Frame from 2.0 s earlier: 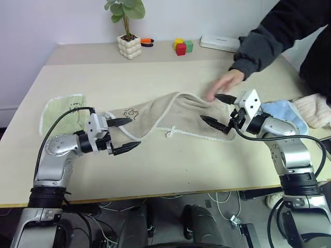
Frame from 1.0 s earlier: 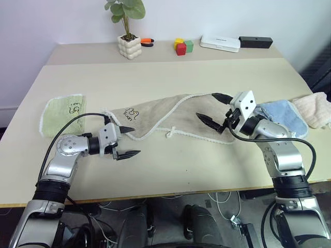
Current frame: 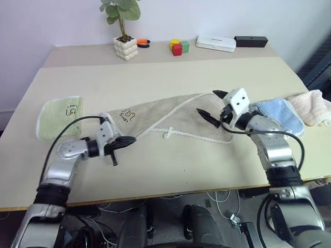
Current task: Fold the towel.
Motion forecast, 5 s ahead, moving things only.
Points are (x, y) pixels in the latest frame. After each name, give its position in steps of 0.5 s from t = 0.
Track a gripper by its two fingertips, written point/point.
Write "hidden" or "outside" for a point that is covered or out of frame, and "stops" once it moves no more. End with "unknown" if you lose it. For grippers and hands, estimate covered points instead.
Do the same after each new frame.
beige towel with white trim: (173, 117) (174, 119) (174, 119) (172, 120) (170, 121) (167, 122) (166, 122) (165, 121) (153, 56) (159, 95) (161, 117)
left gripper: (136, 138)/(137, 139) (119, 134)/(120, 136) (119, 134)/(119, 136) (119, 136)/(119, 137) (117, 140)/(118, 142) (116, 145)/(116, 146) (112, 139)/(112, 140) (103, 118)/(104, 120) (72, 32)/(74, 34) (89, 97)/(89, 98) (91, 127)/(92, 129)
right gripper: (213, 91)/(197, 109) (224, 87)/(213, 101) (229, 82)/(219, 103) (229, 87)/(225, 105) (224, 90)/(222, 102) (219, 92)/(219, 98) (220, 97)/(221, 99) (227, 104)/(227, 106) (237, 29)/(237, 32) (225, 99)/(226, 102) (228, 127)/(229, 130)

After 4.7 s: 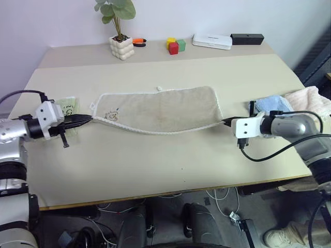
beige towel with white trim: (160, 111) (162, 121) (165, 129) (165, 125) (163, 121) (164, 120) (164, 119) stops
left gripper: (92, 117)/(93, 118) (91, 134)/(91, 136) (91, 143)/(91, 144) (98, 120)/(98, 121) (103, 110)/(103, 112) (102, 109)/(103, 110) (100, 106)/(107, 113) (104, 83)/(109, 88) (119, 90)/(121, 90) (117, 105)/(119, 105) (116, 97)/(126, 104)
right gripper: (222, 120)/(223, 123) (232, 132)/(234, 135) (239, 138)/(240, 140) (229, 114)/(230, 117) (223, 101)/(224, 104) (220, 100)/(221, 102) (221, 95)/(220, 106) (212, 83)/(211, 91) (202, 95)/(202, 97) (210, 106)/(210, 108) (227, 109)/(228, 114)

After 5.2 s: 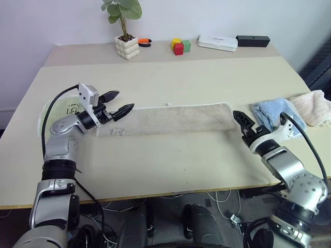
beige towel with white trim: (167, 120) (164, 120) (163, 120) (169, 120) (164, 119) (155, 120) (152, 121) stops
left gripper: (119, 92)/(134, 104) (124, 100)/(133, 116) (123, 104)/(132, 122) (120, 105)/(130, 121) (118, 103)/(129, 120) (116, 106)/(127, 122) (115, 107)/(126, 123) (115, 107)/(127, 123) (124, 123)/(136, 135) (123, 137)/(127, 139) (113, 136)/(113, 139)
right gripper: (234, 111)/(236, 118) (230, 114)/(233, 128) (227, 114)/(229, 124) (233, 111)/(233, 114) (199, 111)/(200, 114) (163, 120)/(165, 122) (161, 122)/(155, 133) (171, 108)/(162, 118) (171, 113)/(169, 116) (177, 102)/(166, 114) (181, 95)/(169, 113)

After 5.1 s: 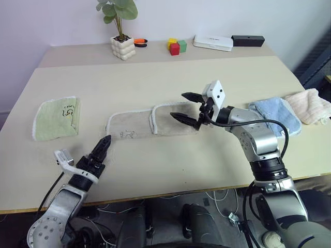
beige towel with white trim: (152, 121) (158, 121) (161, 121) (161, 121) (159, 121) (159, 121) (161, 121) (165, 120) (170, 119) (178, 116) (193, 114)
left gripper: (110, 135)/(111, 139) (113, 129)/(114, 133) (120, 121)/(121, 125) (145, 94)/(147, 95) (128, 101)/(130, 105) (116, 120)/(116, 138) (117, 120)/(117, 138) (124, 119)/(124, 125) (135, 108)/(136, 110) (160, 97)/(161, 99) (214, 107)/(214, 109)
right gripper: (181, 95)/(170, 113) (183, 91)/(173, 112) (196, 93)/(186, 115) (206, 95)/(197, 117) (209, 95)/(199, 116) (204, 92)/(194, 114) (203, 94)/(193, 115) (210, 100)/(206, 124) (216, 97)/(211, 121) (227, 94)/(218, 115) (245, 100)/(232, 118)

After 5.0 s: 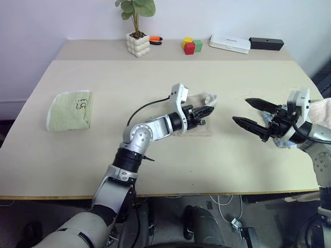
beige towel with white trim: (193, 114) (193, 118) (193, 118) (193, 118) (193, 118) (189, 120) (182, 117) (180, 117) (180, 117) (183, 115) (211, 102)
left gripper: (214, 107)/(214, 109) (220, 122)/(220, 123) (222, 121)/(226, 122) (186, 87)/(203, 86) (186, 86)/(188, 87) (183, 104)/(185, 106) (178, 102)/(180, 103) (171, 90)/(188, 90) (148, 89)/(162, 101) (143, 95)/(155, 109) (149, 88)/(162, 101)
right gripper: (245, 100)/(232, 118) (256, 103)/(239, 120) (253, 86)/(235, 103) (243, 78)/(224, 89) (210, 83)/(209, 85) (194, 110)/(193, 113) (205, 113)/(204, 115) (228, 94)/(227, 97) (197, 98)/(192, 99) (189, 112)/(192, 117) (221, 98)/(222, 101)

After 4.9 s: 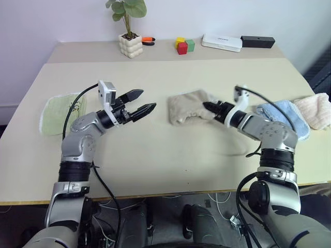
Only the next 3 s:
beige towel with white trim: (193, 106) (280, 82) (292, 97) (288, 107) (287, 112) stops
left gripper: (144, 90)/(157, 103) (170, 81)/(181, 94) (181, 83)/(190, 98) (182, 84)/(191, 99) (183, 84)/(193, 100) (182, 84)/(193, 98) (175, 83)/(187, 97)
right gripper: (203, 103)/(204, 106) (294, 79)/(293, 82) (308, 94)/(307, 97) (297, 113)/(296, 116) (293, 116)/(291, 125) (301, 104)/(298, 112) (297, 81)/(293, 94)

